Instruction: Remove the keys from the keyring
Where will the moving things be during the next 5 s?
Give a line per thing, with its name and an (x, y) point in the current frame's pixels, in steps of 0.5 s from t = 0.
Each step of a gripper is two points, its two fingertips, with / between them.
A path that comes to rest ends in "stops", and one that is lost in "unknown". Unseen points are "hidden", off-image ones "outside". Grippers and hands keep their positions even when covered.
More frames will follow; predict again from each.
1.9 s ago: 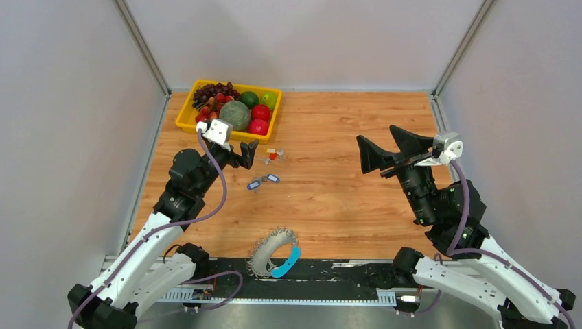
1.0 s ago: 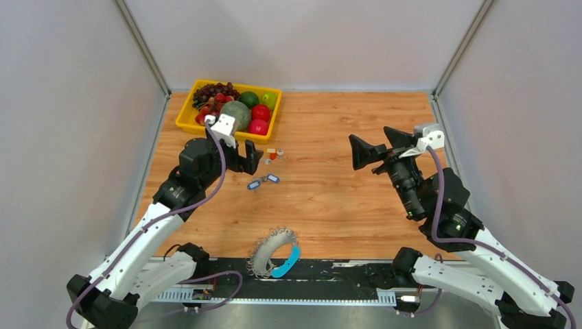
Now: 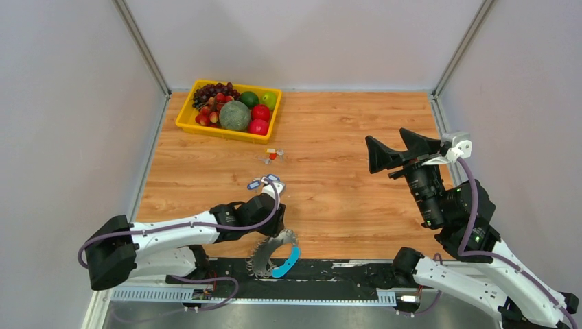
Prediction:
large metal keyring with blue grip: (274, 254) (274, 253) (275, 252) (285, 207) (279, 189) (280, 189) (284, 190) (287, 189) (288, 189) (295, 182) (304, 176)
key with black tag: (270, 267) (270, 267) (270, 266) (276, 241) hidden (268, 212) (275, 208) (280, 208) (275, 208) (280, 202) (289, 192)
robot's left gripper: (274, 222)/(283, 226) (277, 224)/(284, 227) (279, 226)/(279, 226) (283, 189)/(283, 189) (269, 169)/(269, 169) (272, 170)/(272, 170) (280, 173)/(280, 173) (282, 171)/(282, 171) (273, 165)/(279, 169) (250, 153)/(274, 168) (242, 159)/(267, 171)
robot's right gripper: (367, 137)/(399, 129) (367, 137)/(399, 129) (367, 137)/(399, 129) (347, 147)/(377, 132) (305, 187)/(322, 159) (291, 197)/(300, 172) (283, 190)/(291, 170) (284, 183)/(285, 179) (285, 179)/(286, 178) (295, 171)/(295, 170) (304, 166)/(305, 165)

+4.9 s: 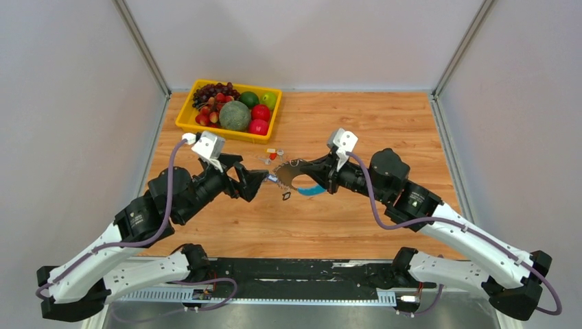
large metal keyring with blue grip: (301, 178) (314, 168) (329, 160) (339, 156) (340, 157) (332, 159) (324, 161) (320, 161) (317, 171) (291, 177) (273, 194)
key with black tag: (286, 195) (300, 183) (314, 174) (323, 169) (321, 170) (311, 174) (302, 177) hidden hidden hidden hidden
robot's left gripper: (243, 157)/(268, 170) (240, 169)/(264, 180) (247, 184)/(269, 195) (259, 198)/(278, 210) (275, 197)/(289, 219) (287, 178)/(300, 199) (295, 170)/(307, 188) (297, 169)/(304, 178) (289, 168)/(289, 168) (275, 169)/(275, 169) (276, 164)/(276, 164)
robot's right gripper: (302, 167)/(303, 166) (317, 158)/(317, 157) (337, 148)/(338, 147) (349, 145)/(350, 145) (355, 144)/(355, 144) (344, 147)/(344, 146) (335, 148)/(335, 147) (333, 148)/(334, 147) (332, 145)/(335, 143) (326, 148)/(353, 133) (326, 149)/(352, 134)

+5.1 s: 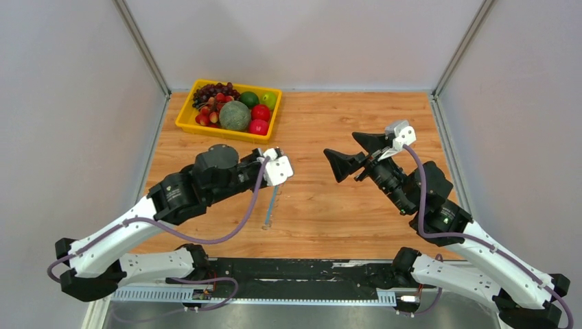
large metal keyring with blue grip: (272, 202) (270, 203) (277, 195) (281, 211) (284, 207) (291, 197) (288, 204) (286, 209) (286, 206) (281, 216) (285, 215)
robot's left gripper: (280, 160)/(280, 160) (278, 166)/(278, 166) (284, 166)/(284, 166) (286, 174)/(286, 174) (287, 178)/(287, 178) (288, 181)/(288, 181) (288, 183)/(288, 183) (288, 185)/(288, 185) (288, 183)/(288, 183) (288, 191)/(288, 191) (277, 190)/(277, 190)
robot's right gripper: (326, 149)/(352, 134) (319, 154)/(344, 137) (314, 156)/(339, 137) (308, 186)/(318, 165) (297, 191)/(300, 181) (292, 193)/(294, 184) (289, 194)/(290, 190) (288, 192)/(288, 191) (291, 199)/(293, 183) (299, 193)/(303, 176) (302, 184)/(310, 166)

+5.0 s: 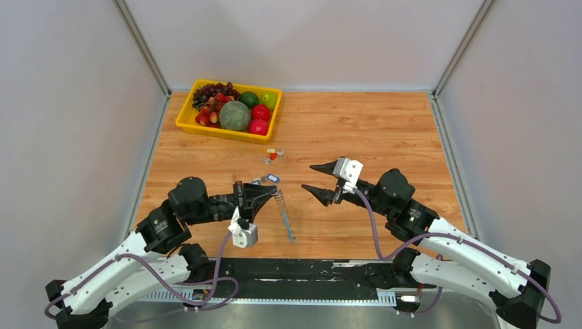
large metal keyring with blue grip: (285, 215) (285, 202) (272, 189) (263, 182) (257, 192) (260, 199) (265, 207) (268, 214) (261, 211) (264, 217) (266, 215)
robot's left gripper: (277, 190)/(277, 190) (271, 183)/(271, 183) (264, 173)/(264, 173) (251, 169)/(251, 169) (248, 177)/(248, 177) (258, 189)/(258, 189) (264, 194)/(264, 194) stops
robot's right gripper: (302, 184)/(310, 166) (303, 180)/(312, 162) (304, 177)/(314, 159) (300, 175)/(310, 158) (282, 184)/(288, 171) (271, 199)/(275, 185) (275, 200)/(278, 186) (275, 199)/(277, 190) (278, 191)/(281, 181) (269, 196)/(271, 186) (268, 199)/(269, 189)

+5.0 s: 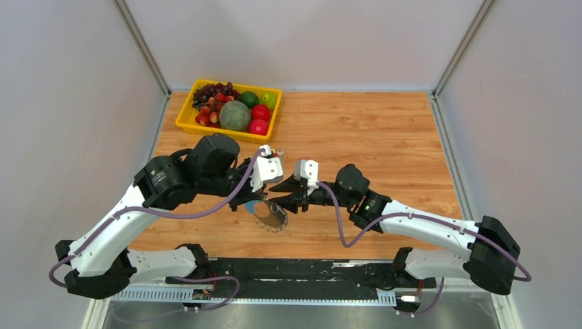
robot's right gripper: (268, 199)/(269, 189) (266, 202)/(267, 191) (263, 205)/(264, 194) (263, 202)/(264, 190) (267, 198)/(269, 187) (269, 194)/(272, 183) (271, 190)/(274, 180) (273, 191)/(276, 180) (275, 192)/(278, 181) (276, 201)/(278, 190) (276, 199)/(279, 187)

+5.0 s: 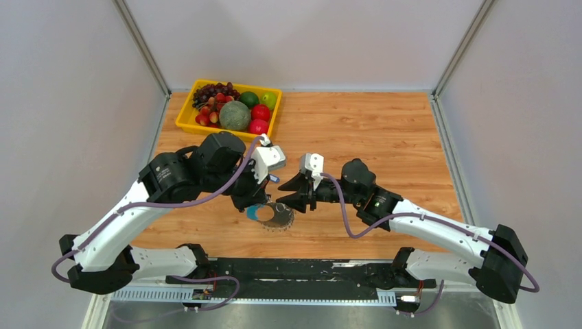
large metal keyring with blue grip: (270, 215) (273, 218) (271, 222) (273, 219) (277, 215) (280, 212) (285, 208) (290, 204) stops
robot's left gripper: (267, 201)/(267, 201) (267, 204)/(267, 204) (268, 204)/(268, 204) (268, 205)/(268, 205) (269, 202)/(269, 202) (270, 198)/(270, 198) (279, 189)/(279, 189) (283, 191)/(283, 191) (285, 190)/(285, 190) stops
robot's right gripper: (276, 199)/(278, 188) (279, 196)/(282, 184) (279, 208)/(279, 196) (277, 205)/(277, 195) (282, 199)/(283, 187) (291, 191)/(295, 179) (293, 198)/(297, 186) (290, 203)/(294, 192) (285, 204)/(289, 193) (285, 199)/(290, 188) (287, 192)/(288, 188)

